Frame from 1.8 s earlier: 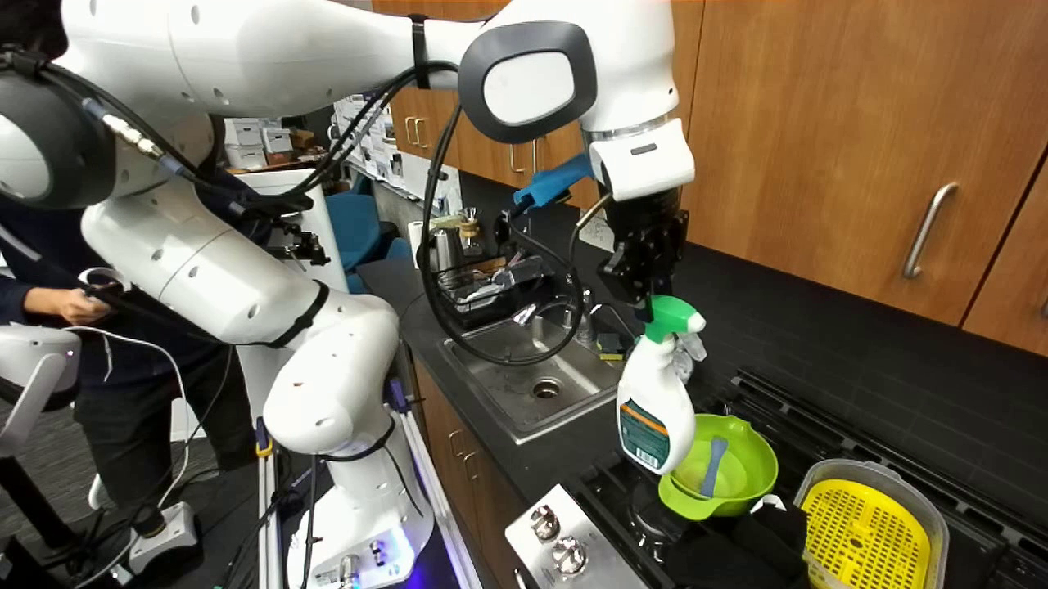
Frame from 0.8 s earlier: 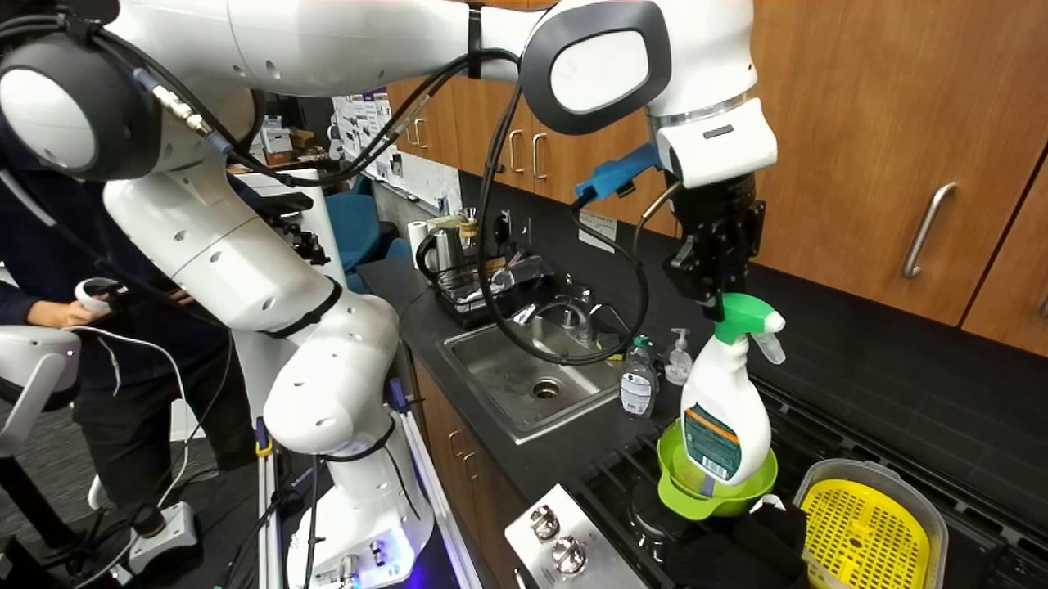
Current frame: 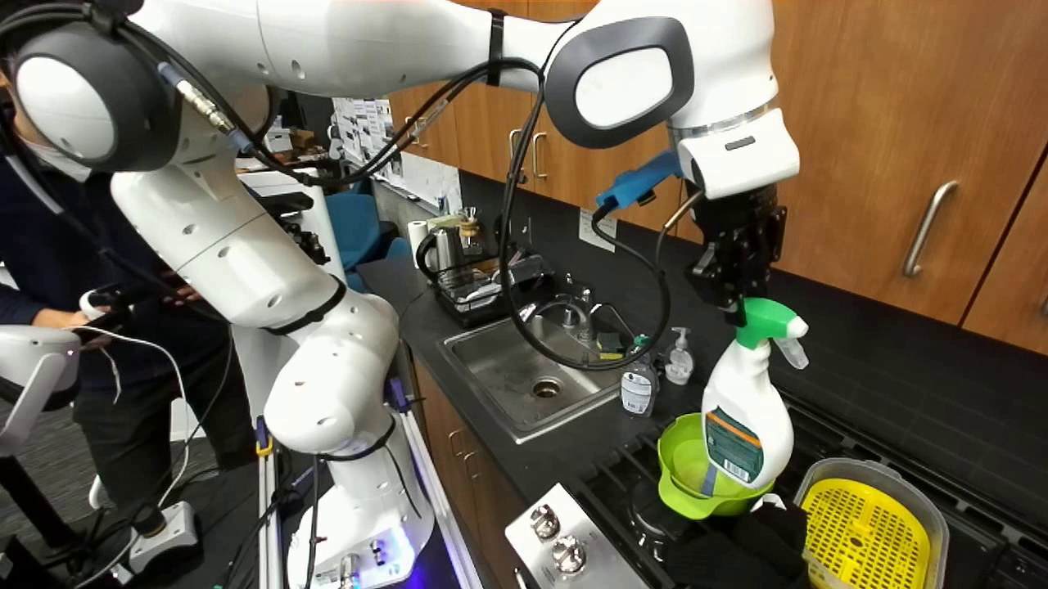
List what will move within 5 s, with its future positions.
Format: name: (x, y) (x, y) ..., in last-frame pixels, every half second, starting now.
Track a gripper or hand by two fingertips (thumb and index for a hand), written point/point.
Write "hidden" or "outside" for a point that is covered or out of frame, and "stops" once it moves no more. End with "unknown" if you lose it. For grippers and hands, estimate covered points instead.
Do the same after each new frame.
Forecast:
white spray bottle with green nozzle: (748, 402) (763, 408) (775, 410) (780, 415) (780, 434) (785, 450) (811, 458) (824, 444) (837, 448) (848, 451) (860, 454)
human hand on the left: (95, 314)/(110, 335) (99, 319)/(119, 338) (121, 297)/(144, 312) (151, 273)/(172, 283) (153, 290)/(168, 303) (154, 305)/(165, 320) (154, 308)/(165, 322) (154, 306)/(167, 321) (151, 313)/(164, 326) stops
gripper: (738, 324)/(757, 306) (750, 333)/(769, 316) (777, 331)/(795, 314) (774, 334)/(793, 318) (771, 359)/(789, 344) (799, 377)/(818, 362) (826, 383)/(847, 368) (838, 370)/(860, 355) (851, 375)/(873, 360) (865, 377)/(888, 361) (873, 379)/(897, 363)

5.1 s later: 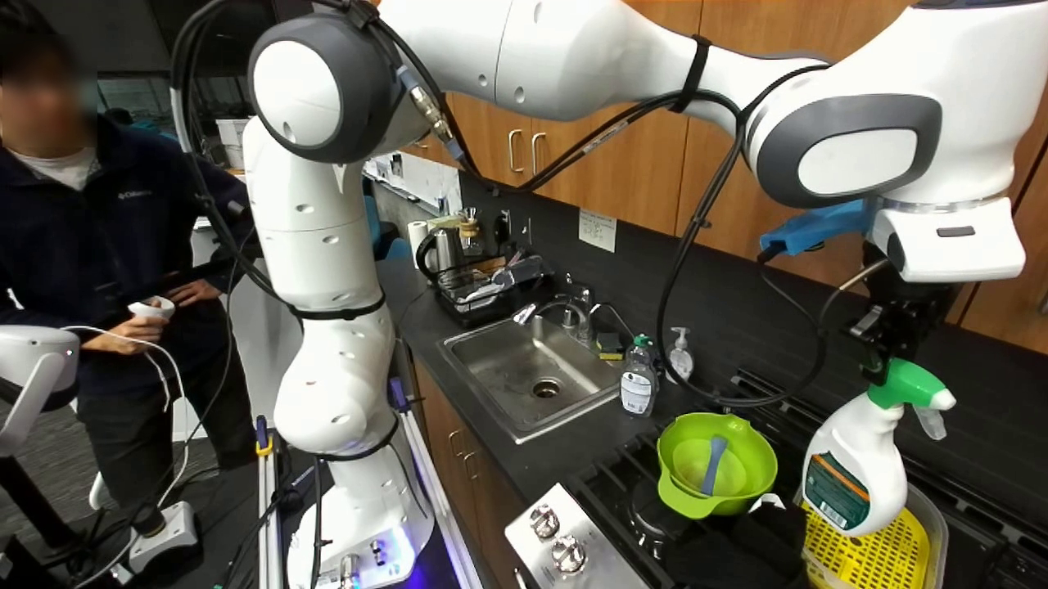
white spray bottle with green nozzle: (863, 455) (871, 464) (874, 473) (871, 479) (866, 483) (864, 492) (867, 503) (870, 510) (866, 517) stops
human hand on the left: (151, 316)/(165, 327) (148, 319)/(163, 329) (145, 321)/(161, 331) (142, 323)/(158, 333) (139, 324)/(156, 334) (132, 330)/(149, 341) (127, 335)/(143, 346) (130, 338)/(147, 348) stops
gripper: (876, 381)/(900, 365) (885, 388)/(909, 373) (889, 396)/(914, 381) (888, 405)/(912, 390) (884, 412)/(909, 397) (882, 419)/(906, 406) (885, 431)/(909, 417) (894, 439)/(918, 425) (888, 446)/(912, 433) (884, 448)/(907, 435) (877, 448)/(899, 435)

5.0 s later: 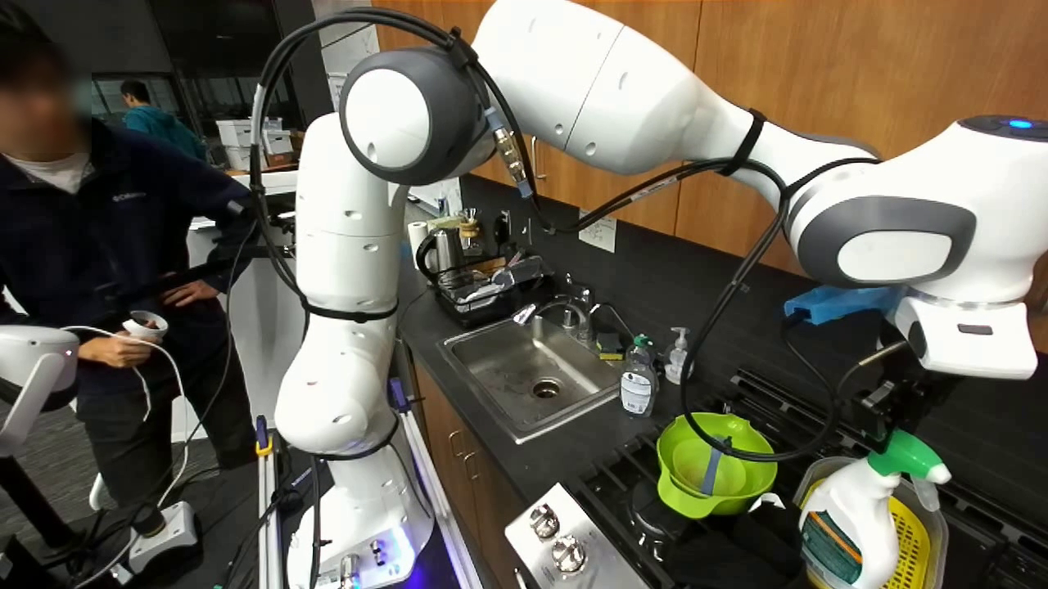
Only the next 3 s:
human hand on the left: (136, 335)/(154, 345) (139, 328)/(159, 338) (95, 279)/(112, 291) (92, 250)/(114, 259) (117, 209)/(143, 221) outside (111, 260)/(124, 272)
gripper: (877, 448)/(899, 435) (865, 448)/(904, 427) (866, 434)/(922, 403) (853, 424)/(924, 382) (702, 414)/(746, 371) (608, 358)/(635, 329) (587, 326)/(610, 307)

